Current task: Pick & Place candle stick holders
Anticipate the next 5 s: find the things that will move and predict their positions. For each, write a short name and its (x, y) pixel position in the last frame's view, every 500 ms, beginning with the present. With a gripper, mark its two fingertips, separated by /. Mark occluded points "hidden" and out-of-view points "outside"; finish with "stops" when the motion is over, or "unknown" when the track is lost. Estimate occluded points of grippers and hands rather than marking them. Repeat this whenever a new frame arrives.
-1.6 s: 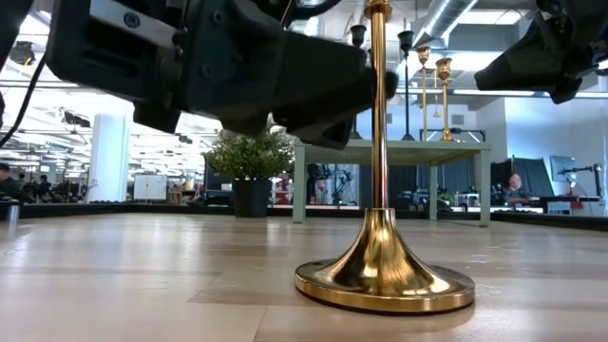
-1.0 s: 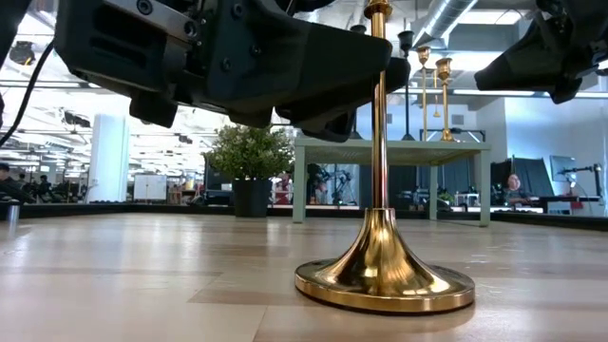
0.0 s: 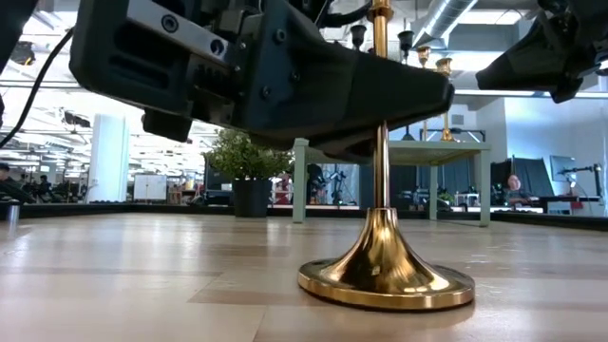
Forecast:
gold candlestick holder: (383, 142) (361, 76) (340, 26) (323, 60) (322, 84) (323, 92) stops
robot's left gripper: (424, 1)/outside (405, 54)/(404, 52) outside (333, 66)/(333, 66) (336, 79)/(337, 78) (335, 108)/(335, 107) (338, 105)/(338, 104) (339, 99)/(340, 99) (340, 100)/(340, 100) (338, 104)/(338, 104) (337, 105)/(340, 102)
robot's right gripper: (477, 79)/(478, 86) (477, 79)/(478, 86) (477, 79)/(478, 86) (477, 79)/(478, 86) (485, 82)/(484, 89) (489, 72)/(488, 80) stops

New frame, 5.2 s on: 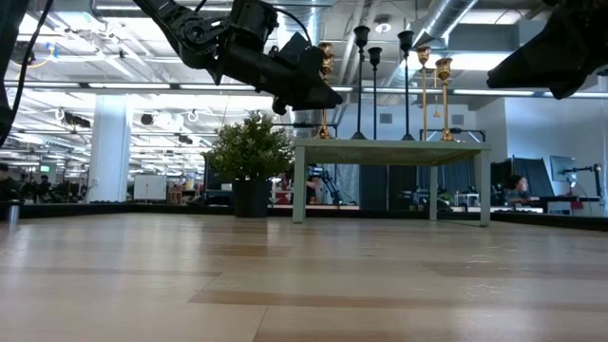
robot's left gripper: (336, 105)/(341, 101) (334, 105)/(344, 98) (331, 95)/(340, 87) (307, 90)/(314, 81) (293, 100)/(299, 91) (288, 87)/(289, 81) (268, 37)/(268, 37) (260, 9)/(260, 8) (263, 4)/(263, 3) (247, 18)/(247, 18) (201, 5)/(201, 4)
robot's right gripper: (489, 77)/(488, 84) (489, 77)/(488, 84) (489, 77)/(488, 84) (489, 77)/(488, 84) (489, 77)/(488, 83) (489, 76)/(487, 83) (489, 76)/(487, 83) (489, 76)/(488, 83) (492, 76)/(489, 83) (492, 74)/(490, 81) (494, 65)/(491, 73)

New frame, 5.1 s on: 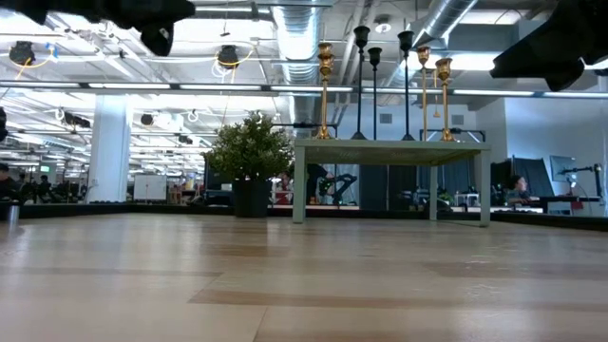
robot's left gripper: (192, 8)/(192, 8) (164, 9)/(163, 8) (153, 14)/(152, 14) (154, 42)/(153, 41) (163, 42)/(162, 42) (172, 43)/(172, 43) (172, 80)/(171, 80) (169, 102)/(169, 102) stops
robot's right gripper: (494, 65)/(491, 72) (494, 65)/(492, 73) (495, 66)/(492, 73) (495, 66)/(492, 73) (495, 66)/(492, 74) (495, 67)/(492, 74) (495, 67)/(492, 74) (496, 56)/(494, 65) outside outside outside

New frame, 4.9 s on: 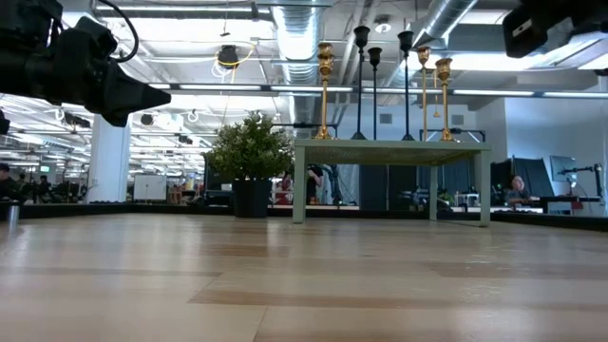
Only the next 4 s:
robot's right gripper: outside outside outside (578, 31)/(552, 43) (587, 30)/(560, 42) stops

